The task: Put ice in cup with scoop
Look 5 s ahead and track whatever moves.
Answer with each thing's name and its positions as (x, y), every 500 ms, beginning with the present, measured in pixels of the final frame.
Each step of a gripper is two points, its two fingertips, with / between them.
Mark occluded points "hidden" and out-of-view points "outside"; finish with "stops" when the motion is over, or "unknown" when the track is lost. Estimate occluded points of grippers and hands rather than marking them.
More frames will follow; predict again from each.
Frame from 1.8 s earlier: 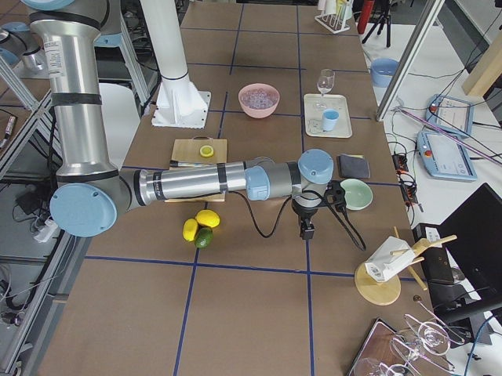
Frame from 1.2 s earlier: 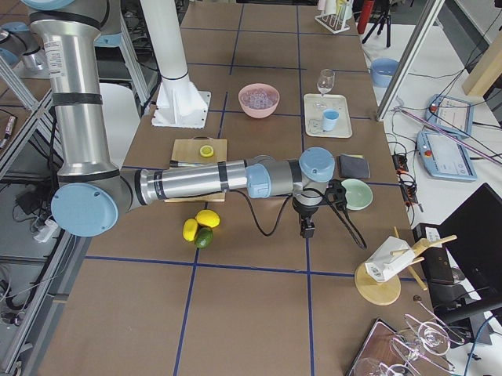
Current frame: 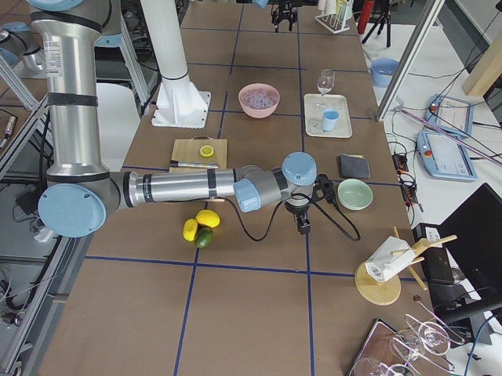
metal scoop: hidden hidden (269, 186) (269, 186) (269, 186) (269, 186) (269, 186) (270, 172) (270, 156) (270, 138) (270, 114)
robot's left gripper: (289, 33)/(276, 34) (282, 61)/(267, 60) (271, 81)/(256, 79) (267, 86)/(251, 84) stops
robot's right gripper: (291, 205)/(300, 229) (289, 191)/(296, 214) (275, 172)/(280, 194) (256, 157)/(257, 177) (245, 167)/(243, 185) (244, 175)/(241, 192) (245, 179)/(243, 194) (244, 186)/(244, 190) (245, 166)/(245, 170) (245, 146)/(247, 149) (248, 124)/(250, 127)

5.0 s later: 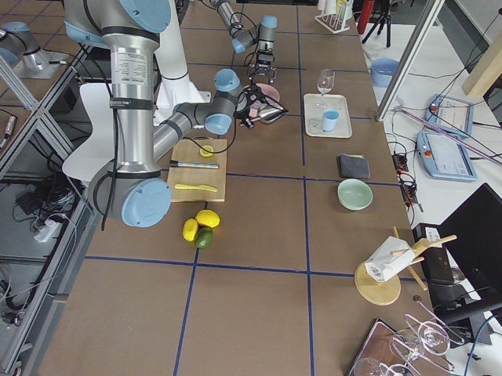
metal scoop: (270, 114) (266, 103) (263, 96) (260, 96) (257, 96) (255, 95) (257, 93) (257, 93) (256, 96) (255, 98) (253, 100)
robot's right gripper: (247, 126)/(250, 129) (246, 112)/(249, 115) (244, 103)/(248, 105) (242, 100)/(246, 101) (241, 98)/(245, 99) (242, 95)/(247, 96) (246, 89)/(250, 90) (249, 89)/(253, 89) (248, 91)/(252, 92) (246, 93)/(250, 94) (244, 96)/(249, 97)

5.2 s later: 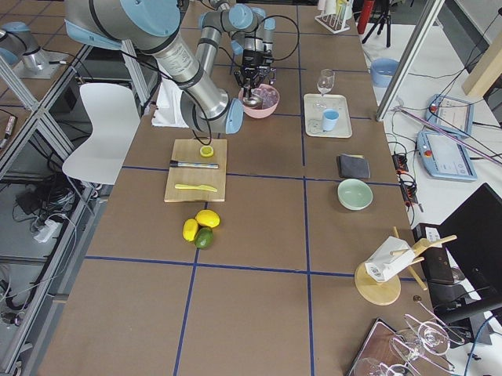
metal scoop: (252, 100) (254, 102) (256, 103) (257, 104) (258, 104) (258, 103) (260, 102) (261, 100) (262, 98) (263, 94) (267, 89)
robot's right gripper: (244, 99)/(249, 100) (245, 110)/(249, 110) (247, 114)/(251, 116) (247, 118)/(251, 119) (246, 117)/(250, 118) (246, 114)/(250, 116) (245, 115)/(249, 117) (246, 114)/(250, 115) (245, 113)/(248, 114) (244, 110)/(247, 113) (247, 104)/(250, 106)

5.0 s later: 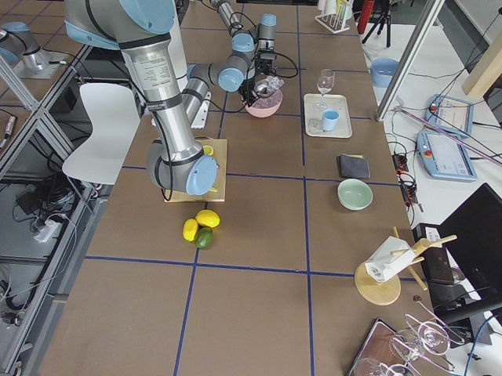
metal scoop: (266, 89) (283, 95) (298, 102) (312, 108) stops
robot's left gripper: (271, 88)/(255, 87) (276, 83)/(260, 83) (278, 80)/(263, 80) stops
robot's right gripper: (246, 104)/(249, 106) (262, 107)/(264, 110) (281, 115)/(284, 118) (293, 119)/(295, 121) (295, 117)/(297, 119) (295, 116)/(298, 118) (298, 115)/(301, 117) (300, 115)/(303, 117) (301, 112)/(305, 115) (304, 111)/(307, 113) (299, 112)/(303, 114)

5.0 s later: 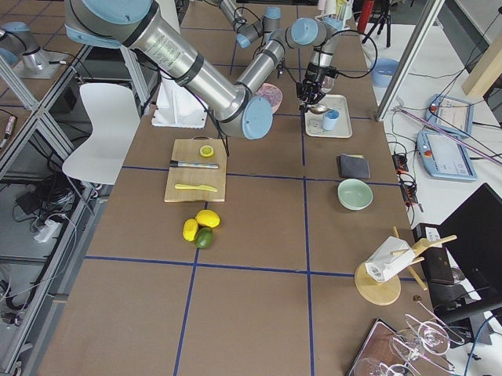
metal scoop: (316, 108) (306, 130) (296, 152) (287, 173) (275, 181) (274, 183) (274, 184) (275, 184) (275, 185) (275, 185) hidden
robot's left gripper: (278, 80)/(263, 80) (282, 76)/(266, 77) (294, 64)/(279, 67) (299, 51)/(286, 56) (301, 31)/(292, 38) (300, 25)/(292, 33) (301, 24)/(293, 32) (302, 23)/(294, 31) (301, 23)/(293, 31) (301, 6)/(296, 14) outside/(290, 2)
robot's right gripper: (300, 111)/(304, 113) (287, 124)/(290, 126) (276, 152)/(276, 155) (259, 173)/(259, 177) (247, 181)/(246, 185) (248, 184)/(248, 187) (248, 185)/(248, 188) (248, 182)/(248, 189) (253, 167)/(252, 183) (267, 169)/(263, 188) (277, 198)/(276, 220)

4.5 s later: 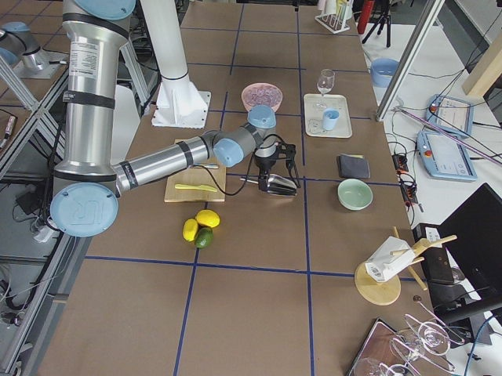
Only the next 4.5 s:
robot's left gripper: (301, 4)/(295, 13) outside/(289, 1) stops
robot's right gripper: (268, 171)/(265, 190) (278, 201)/(276, 223) (284, 220)/(284, 244) (289, 215)/(289, 239) (288, 217)/(291, 242) stops

